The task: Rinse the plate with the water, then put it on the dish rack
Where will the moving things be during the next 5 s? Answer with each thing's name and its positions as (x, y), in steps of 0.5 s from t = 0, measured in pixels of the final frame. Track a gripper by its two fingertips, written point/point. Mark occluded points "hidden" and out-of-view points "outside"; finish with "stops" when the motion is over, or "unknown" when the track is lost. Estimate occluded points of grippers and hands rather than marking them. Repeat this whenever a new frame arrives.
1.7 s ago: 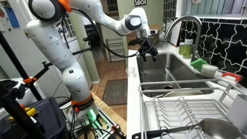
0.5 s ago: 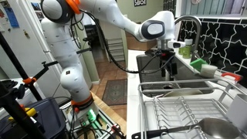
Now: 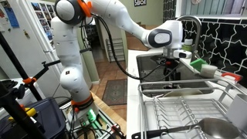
beige plate: (180, 100) (180, 100) (180, 100) (180, 100) (180, 100) (180, 100) (180, 99) (180, 99) (178, 96) (175, 97) (173, 98)
gripper: (174, 90)/(167, 83) (181, 92)/(172, 86) (182, 96)/(174, 90) (183, 97)/(176, 92) (185, 96)/(180, 93) (184, 97)/(181, 95) (182, 94)/(181, 94) (183, 94)/(182, 93) (182, 92)/(181, 91) (179, 91)/(178, 90) (177, 95)/(176, 94)

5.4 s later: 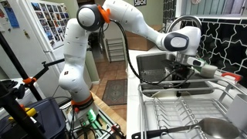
beige plate: (171, 100) (171, 100) (170, 100) (169, 99) (168, 98) (167, 95) (165, 93) (164, 89) (165, 84) (166, 79) (166, 77)
gripper: (178, 96)/(175, 93) (178, 96)/(175, 93) (177, 96)/(171, 91) (174, 96)/(172, 95) (173, 94)/(172, 94) (170, 93)/(170, 92) (170, 91)/(169, 90) (169, 88)/(168, 87) (169, 82)/(169, 81) (170, 79)/(169, 78) (169, 78)/(169, 77)

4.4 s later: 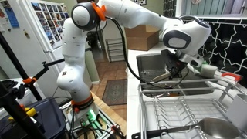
beige plate: (166, 80) (166, 77) (167, 74) (168, 70) (167, 67) (165, 62) (165, 61) (165, 61) (165, 61) (165, 61) (167, 62)
gripper: (170, 79)/(169, 78) (170, 79)/(169, 78) (169, 74)/(169, 73) (170, 70)/(170, 69) (169, 68)/(169, 67) (167, 65)/(167, 64) (167, 63)/(167, 62) (169, 63)/(169, 62) (164, 62)/(163, 61) (167, 64)/(167, 62) (171, 65)/(170, 63)

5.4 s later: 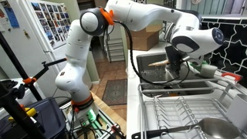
beige plate: (165, 63) (172, 67) (173, 69) (173, 69) (172, 62) (175, 58) (178, 56) (184, 45) (193, 43) (196, 63) (196, 73)
gripper: (168, 65)/(167, 64) (175, 68)/(175, 67) (177, 71)/(177, 69) (176, 69)/(176, 68) (175, 62)/(175, 61) (172, 56)/(172, 55) (173, 56)/(173, 55) (182, 41)/(181, 40) (191, 33)/(190, 33) (197, 53)/(195, 53) (197, 64)/(195, 63)

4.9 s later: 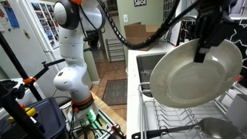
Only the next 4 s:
beige plate: (196, 73) (192, 75) (190, 79) (188, 83) (183, 84) (177, 86) (179, 88) (179, 88) (182, 92)
gripper: (198, 63)/(195, 62) (194, 66)/(192, 65) (190, 71)/(189, 70) (188, 74)/(186, 73) (185, 74)/(184, 73) (182, 76)/(179, 74) (188, 76)/(179, 71) (190, 75)/(178, 69) (196, 66)/(182, 62)

